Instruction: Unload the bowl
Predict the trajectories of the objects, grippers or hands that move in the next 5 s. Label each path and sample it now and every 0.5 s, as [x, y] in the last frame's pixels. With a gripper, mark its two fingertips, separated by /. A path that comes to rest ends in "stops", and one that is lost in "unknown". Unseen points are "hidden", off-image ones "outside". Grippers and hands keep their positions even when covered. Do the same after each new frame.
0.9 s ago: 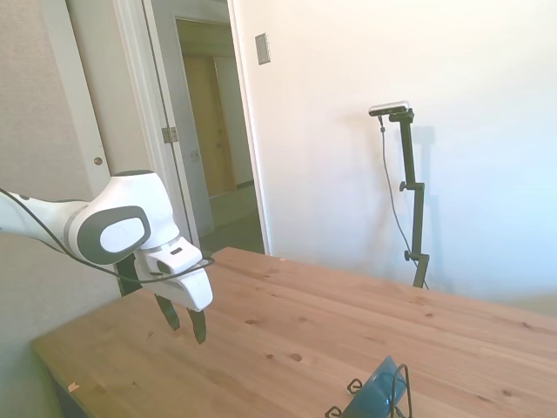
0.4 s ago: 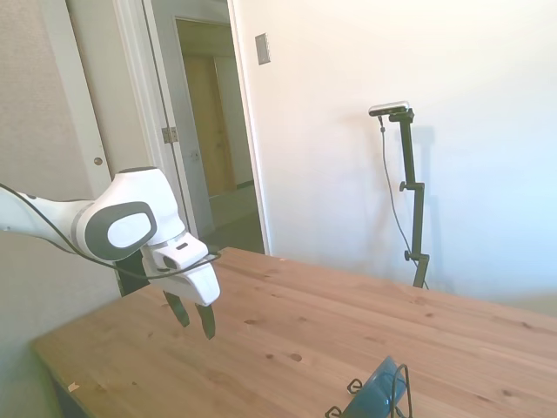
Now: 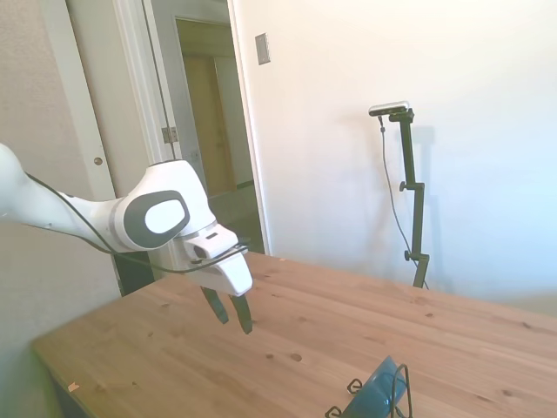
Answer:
gripper: [248, 328]/[227, 319] [289, 326]/[266, 321] [318, 332]/[293, 327] [334, 326]/[311, 326] [346, 339]/[324, 342] [373, 351]/[350, 355] [381, 360]/[358, 365] [387, 367]/[364, 372] [391, 369]/[368, 375] [391, 376]/[379, 379] [390, 377]/[388, 378]

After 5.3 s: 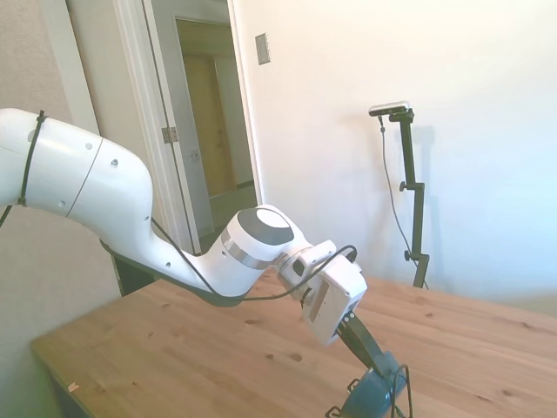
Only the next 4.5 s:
blue bowl: [373, 390] [365, 351] [342, 322] [307, 314] [288, 315] [276, 311] [255, 321] [258, 323] stops
gripper: [387, 374]/[387, 374] [382, 345]/[382, 345] [346, 301]/[346, 301] [308, 307]/[308, 307] [295, 315]/[295, 315] [291, 311]/[291, 311] [274, 319]/[274, 319] [279, 326]/[279, 326] [281, 328]/[279, 327] [286, 314]/[267, 309]

